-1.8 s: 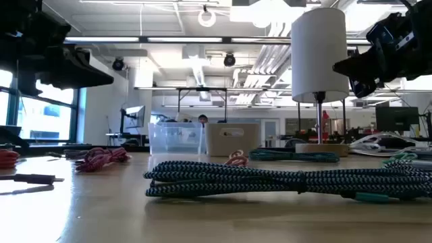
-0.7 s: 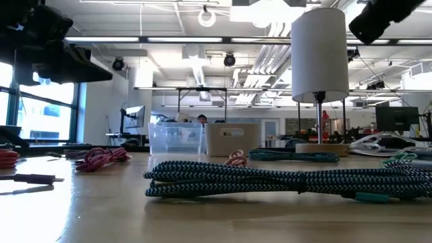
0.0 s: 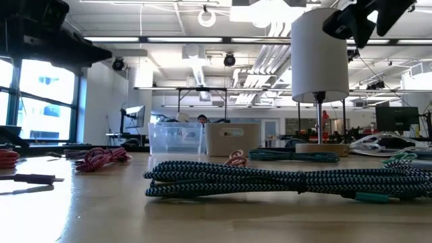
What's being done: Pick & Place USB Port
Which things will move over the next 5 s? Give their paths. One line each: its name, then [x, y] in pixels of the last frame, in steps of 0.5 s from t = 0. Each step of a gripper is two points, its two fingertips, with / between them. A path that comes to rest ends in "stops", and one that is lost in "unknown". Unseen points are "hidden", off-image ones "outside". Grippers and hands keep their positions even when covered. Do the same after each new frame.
green coiled USB cable: [400, 161] [400, 161] [400, 161] [400, 161] [374, 150] [332, 132] [276, 48] [258, 7] hidden hidden hidden
robot's left gripper: [112, 55]/[112, 55] [111, 50]/[111, 50] [107, 47]/[107, 46] [105, 48]/[105, 48] [107, 46]/[107, 46] outside outside outside outside outside outside
robot's right gripper: [381, 36]/[361, 48] [422, 90]/[384, 99] [414, 140]/[378, 140] [418, 165]/[379, 164] [388, 179]/[383, 179] [336, 142]/[335, 142] [259, 45]/[258, 45] outside outside outside outside

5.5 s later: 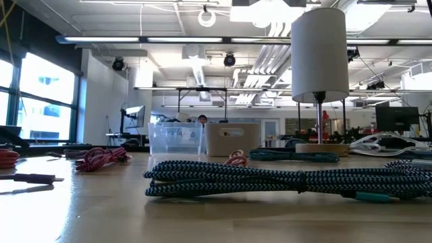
green coiled USB cable: hidden hidden hidden hidden [156, 34] [165, 68] [171, 103] [174, 134] [177, 149] stops
robot's left gripper: outside outside outside outside outside [183, 56]/[184, 55] [189, 92]/[190, 92] [186, 101]/[191, 99] [203, 51]/[206, 45] outside outside
robot's right gripper: outside outside outside outside outside outside outside outside outside/[284, 8] outside/[290, 5] outside

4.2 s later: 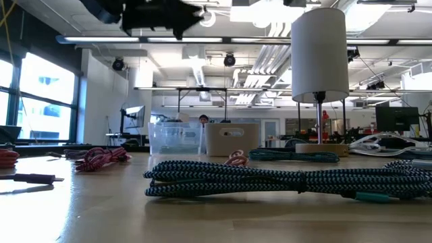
robot's left gripper: [202, 14]/[200, 6] outside outside [49, 10]/[49, 10] [70, 28]/[70, 28] [84, 56]/[84, 56] [109, 72]/[109, 72] [103, 105]/[100, 106] [113, 108]/[94, 111] [119, 135]/[100, 138] [109, 170]/[92, 170]
robot's right gripper: outside/[288, 7] outside outside outside outside outside outside/[286, 0] outside/[286, 12] outside/[280, 8] outside outside

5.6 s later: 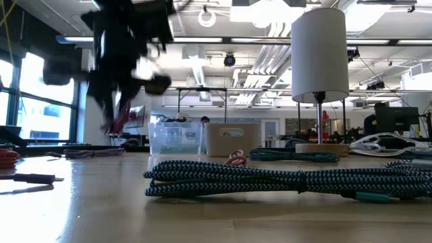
pink braided USB cable: [118, 118] hidden hidden hidden hidden hidden hidden hidden hidden [233, 54] [232, 84]
robot's left gripper: [119, 130]/[118, 130] outside outside outside outside outside outside outside outside outside outside
robot's right gripper: outside outside outside outside outside outside outside outside [234, 5]/[236, 6] [231, 68]/[233, 70] [230, 96]/[232, 97]

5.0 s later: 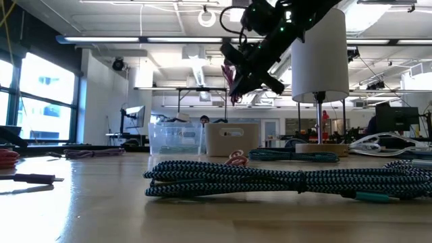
pink braided USB cable: [232, 84] [235, 92] [238, 115] hidden hidden hidden hidden hidden hidden hidden hidden
teal coiled USB cable: [294, 156] [294, 156] [294, 156] [294, 156] [294, 156] [294, 156] [294, 156] [294, 156] [294, 156] [288, 146] [259, 93]
robot's left gripper: outside outside outside outside outside outside outside [131, 2]/outside [131, 3]/outside stops
robot's right gripper: [230, 96]/[232, 97] [234, 99]/[237, 101] [232, 97]/[238, 101] [228, 95]/[239, 102] [232, 44]/[233, 63] [284, 87]/[277, 93] [297, 121]/[290, 124] [302, 151]/[294, 150] [298, 163]/[294, 161] [295, 161]/[295, 161] [253, 89]/[253, 89]

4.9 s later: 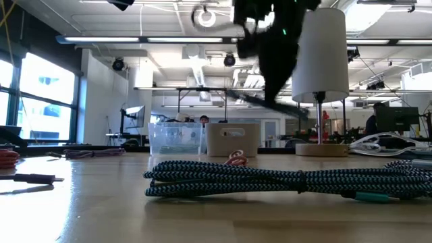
teal coiled USB cable: [268, 105] [229, 57] [225, 83] [228, 92] hidden hidden hidden hidden hidden hidden hidden
robot's left gripper: [132, 4]/outside [135, 8]/[128, 3] [126, 20]/[119, 16] [120, 26]/[113, 22] [121, 27]/[114, 24] [109, 35]/[101, 32] [108, 36]/[99, 33] [111, 36]/[104, 33] [113, 41]/[106, 38] [114, 45]/[106, 42] [114, 46]/[107, 43]
robot's right gripper: [266, 108]/[266, 108] [228, 58]/[229, 59] [224, 87]/[225, 88] [228, 94]/[229, 95] [223, 101]/[230, 104] [202, 55]/[206, 69] [228, 20]/[214, 28] [260, 81]/[235, 79] [267, 133]/[239, 130] [254, 137]/[223, 132] [256, 163]/[224, 158]

